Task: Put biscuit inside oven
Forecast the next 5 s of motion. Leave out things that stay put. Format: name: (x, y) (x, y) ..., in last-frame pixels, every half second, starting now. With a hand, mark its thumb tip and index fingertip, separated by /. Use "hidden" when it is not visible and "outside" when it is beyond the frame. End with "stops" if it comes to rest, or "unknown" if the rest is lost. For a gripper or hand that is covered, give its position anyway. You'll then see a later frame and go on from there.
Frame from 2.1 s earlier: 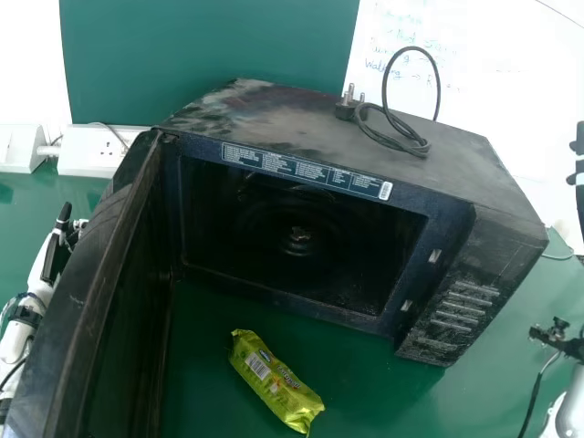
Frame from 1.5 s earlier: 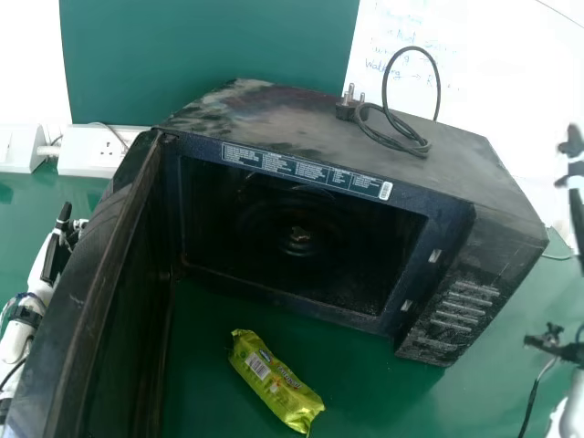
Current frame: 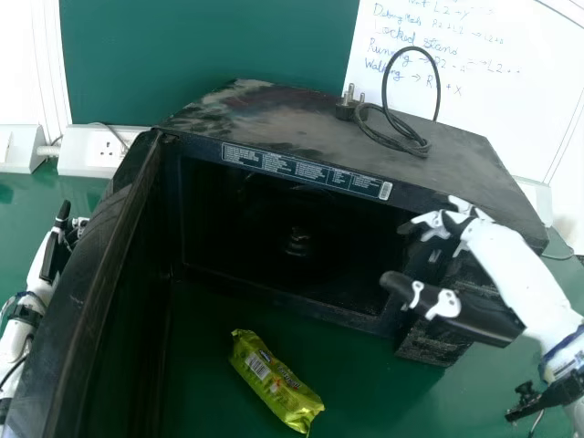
left robot hand: (87, 255)/(96, 231) (87, 254)/(96, 230) (90, 254)/(99, 229) (94, 256)/(104, 231) (99, 257)/(109, 232) (103, 257)/(112, 231) stops
right robot hand: (382, 278)/(399, 230) (358, 311)/(379, 254) (335, 337)/(360, 276) (314, 352)/(343, 295) (292, 367)/(326, 315) (272, 375)/(312, 329) (253, 381)/(300, 342) (245, 395)/(285, 353) (236, 398)/(276, 359) (245, 385)/(278, 351) (249, 375)/(280, 346)

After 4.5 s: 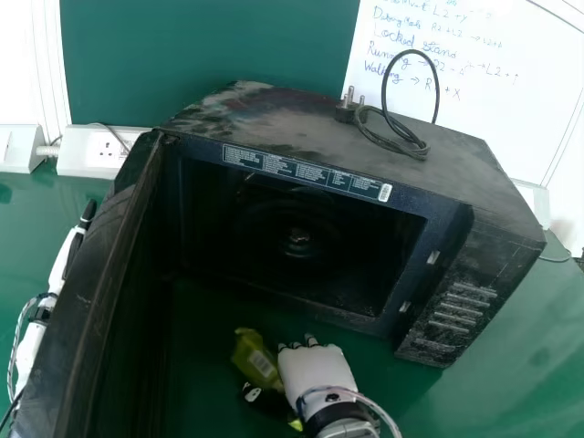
yellow-green biscuit packet: (273, 379) (276, 373) (281, 360) (292, 320) (290, 280) (282, 262) (274, 244) (278, 230) (291, 225) (294, 227) (284, 237)
right robot hand: (245, 385)/(278, 351) (249, 375)/(280, 346) (255, 360)/(286, 334) (267, 319)/(302, 289) (264, 277)/(298, 245) (258, 260)/(289, 231) (252, 242)/(280, 216) (260, 226)/(285, 205) (273, 223)/(298, 201) (274, 226)/(299, 203) (256, 249)/(286, 214)

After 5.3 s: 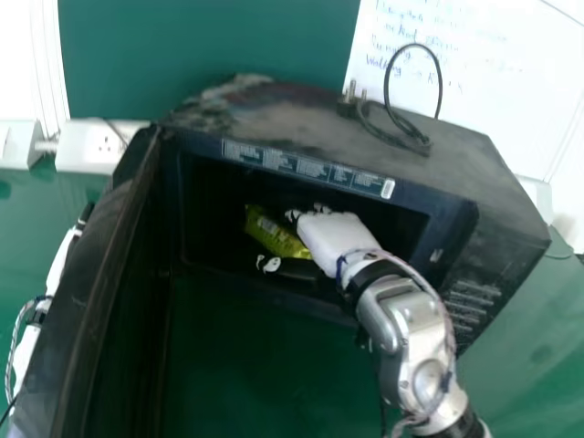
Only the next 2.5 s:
black microwave oven door: (104, 308) (104, 308) (104, 308) (179, 294) (254, 280) (299, 272)
left robot hand: (104, 256)/(113, 231) (104, 257)/(113, 232) (104, 256)/(113, 230) (123, 255)/(132, 236) (142, 253)/(151, 243) (153, 252)/(162, 246)
right robot hand: (255, 259)/(286, 216) (280, 272)/(318, 213) (339, 295)/(374, 224) outside outside outside

